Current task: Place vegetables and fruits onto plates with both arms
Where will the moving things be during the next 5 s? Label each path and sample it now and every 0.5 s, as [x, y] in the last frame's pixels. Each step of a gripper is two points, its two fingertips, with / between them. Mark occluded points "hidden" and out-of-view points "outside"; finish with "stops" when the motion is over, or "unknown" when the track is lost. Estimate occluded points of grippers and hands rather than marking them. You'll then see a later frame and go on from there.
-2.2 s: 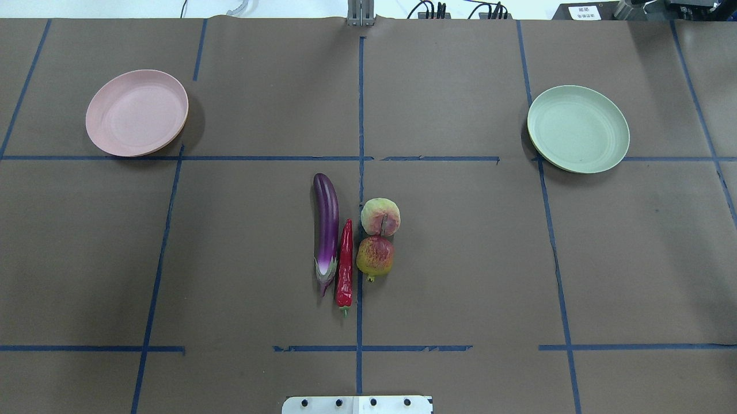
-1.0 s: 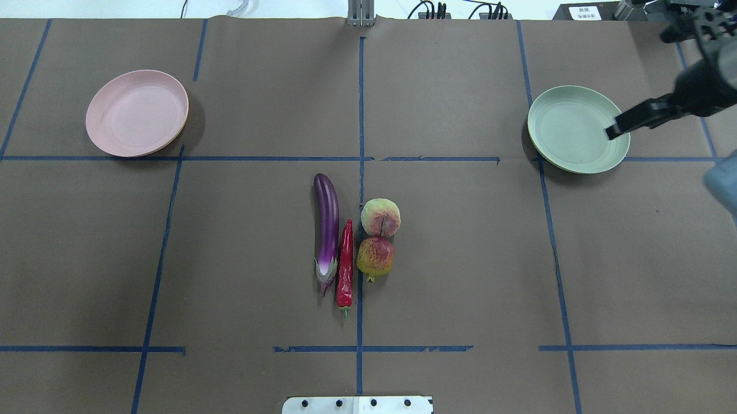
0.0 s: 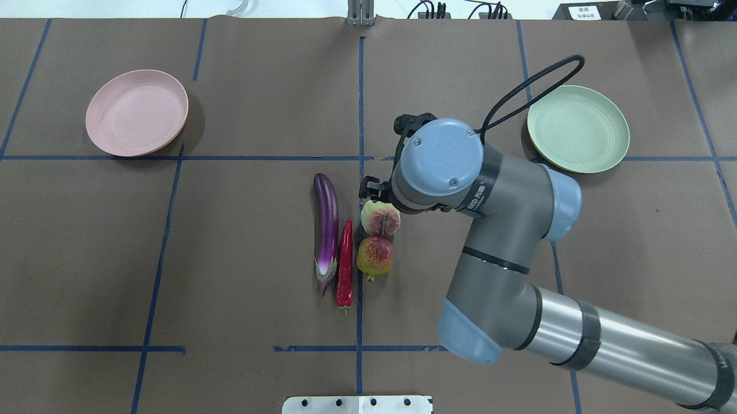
red-green pomegranate: [374, 256] [374, 256] [374, 256] [382, 242] [397, 215] [498, 154] [574, 127] [585, 139] hidden hidden [584, 145]
robot's right gripper: [377, 199]/[424, 206] [357, 229]/[403, 235] [356, 250]/[400, 254] [356, 255]/[389, 257] [372, 214]/[409, 216] [484, 135]/[521, 130] [561, 125]/[591, 118] [576, 137]/[605, 130] [543, 118]/[581, 112] [437, 138]/[480, 139] [356, 203]/[402, 205]

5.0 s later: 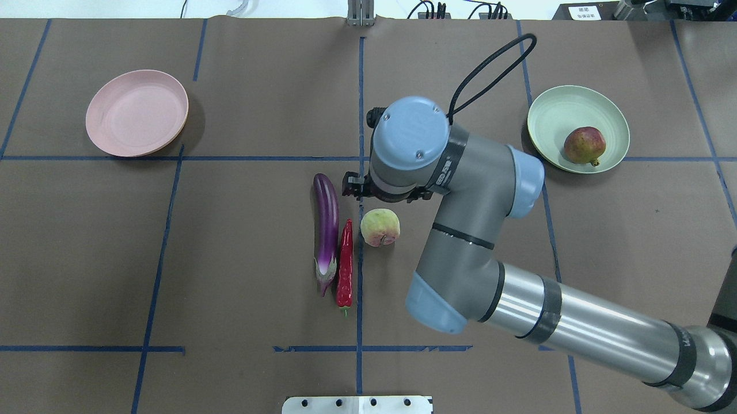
pale green-pink peach: [380, 227] [379, 226] [378, 226] [396, 207] [468, 136] [548, 114] [590, 108] [592, 111] stops
robot's left gripper: outside outside outside outside outside outside outside outside outside outside [125, 155]/[167, 163]
robot's right gripper: [360, 197]/[406, 199] [352, 227]/[396, 227] [359, 229]/[402, 228] [364, 214]/[399, 214] [442, 135]/[477, 132] [554, 106]/[587, 98] [579, 112]/[609, 104] [591, 101]/[629, 94] [667, 88]/[708, 86] outside outside

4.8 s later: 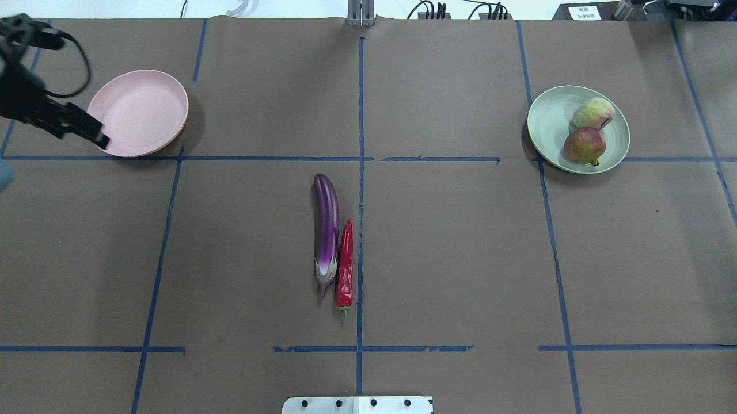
purple eggplant: [327, 231] [327, 231] [327, 231] [327, 231] [327, 231] [304, 202] [186, 126] [138, 119] stops
robot's left gripper: [60, 133]/[101, 143] [214, 189]/[258, 193] [284, 211]/[328, 208] [306, 205]/[344, 196] [314, 207]/[339, 202] [299, 175]/[313, 172] [192, 96]/[207, 96] [133, 90]/[149, 92] [133, 86]/[173, 91] [219, 145]/[262, 145] [304, 251]/[349, 253]

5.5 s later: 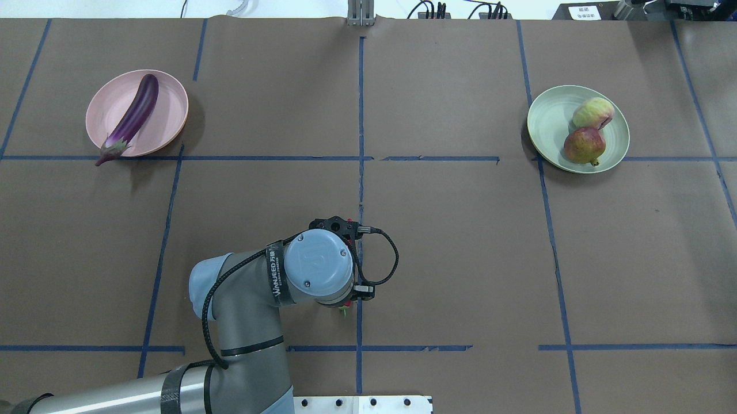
red chili pepper: [346, 267] [307, 208] [241, 141] [148, 80] [131, 84] [124, 87] stops
robot's left gripper: [321, 294]/[357, 297] [320, 268]/[334, 269] [233, 163]/[247, 162] [132, 108]/[147, 109] [118, 108]/[142, 111] [75, 89]/[117, 98] outside/[32, 103] outside outside outside outside

